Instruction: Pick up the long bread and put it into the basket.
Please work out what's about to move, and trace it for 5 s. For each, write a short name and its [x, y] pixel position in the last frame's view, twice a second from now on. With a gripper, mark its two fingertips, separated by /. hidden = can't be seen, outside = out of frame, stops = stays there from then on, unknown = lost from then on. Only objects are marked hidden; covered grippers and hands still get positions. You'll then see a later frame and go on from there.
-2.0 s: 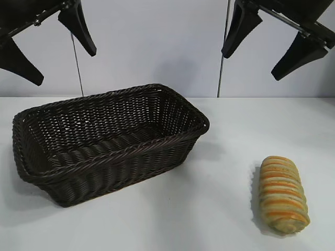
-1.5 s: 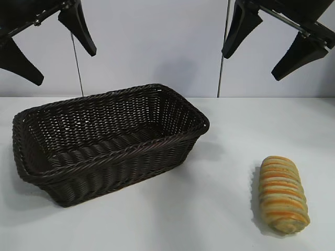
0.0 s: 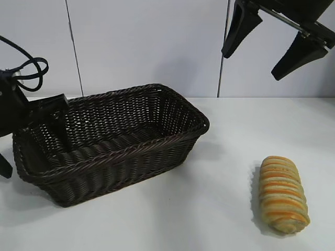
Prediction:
dark wicker basket: [109, 142] [116, 141] [125, 123] [134, 108] [138, 130] [140, 142] stops
left gripper: [9, 177]/[69, 151] [27, 156]/[59, 145] [43, 125]/[58, 124] [51, 107]/[73, 103] [49, 122]/[90, 113] [33, 97]/[84, 89] [11, 52]/[63, 50] outside outside outside outside
right gripper: [225, 57]/[276, 79] [225, 57]/[276, 79] [225, 57]/[276, 79] [225, 57]/[276, 79] [225, 57]/[276, 79] [225, 57]/[276, 79] [225, 57]/[276, 79] [225, 57]/[276, 79] [225, 57]/[276, 79] [225, 57]/[276, 79] [235, 50]/[284, 71]

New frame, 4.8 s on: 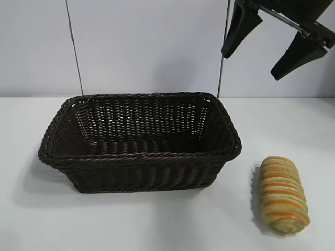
right gripper: [225, 57]/[275, 79] [250, 40]/[297, 60] [275, 23]/[318, 41] [300, 23]/[334, 40] [326, 91]/[334, 108] [305, 147]/[334, 160] [285, 171]/[334, 182] [297, 182]/[313, 186] [300, 156]/[310, 159] [301, 126]/[310, 128] [282, 151]/[308, 156]

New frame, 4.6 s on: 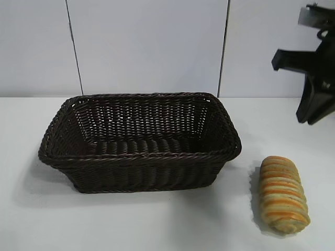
long striped bread: [283, 195] [283, 195] [283, 195] [287, 166] [282, 117] [229, 100] [156, 106] [144, 128] [141, 136] stops
right gripper: [301, 122]/[310, 124] [279, 155]/[307, 160] [269, 183]/[301, 188] [284, 157]/[299, 158] [279, 107]/[294, 108] [226, 92]/[239, 91] [152, 101]/[162, 96] [138, 129]/[146, 123] [135, 143]/[148, 131] [128, 108]/[156, 90] [137, 70]/[177, 56]

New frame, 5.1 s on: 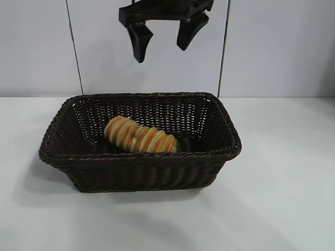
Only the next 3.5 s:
right gripper: [140, 62]/[183, 50] [222, 21]/[267, 17] [295, 13]/[334, 10] outside outside outside outside outside

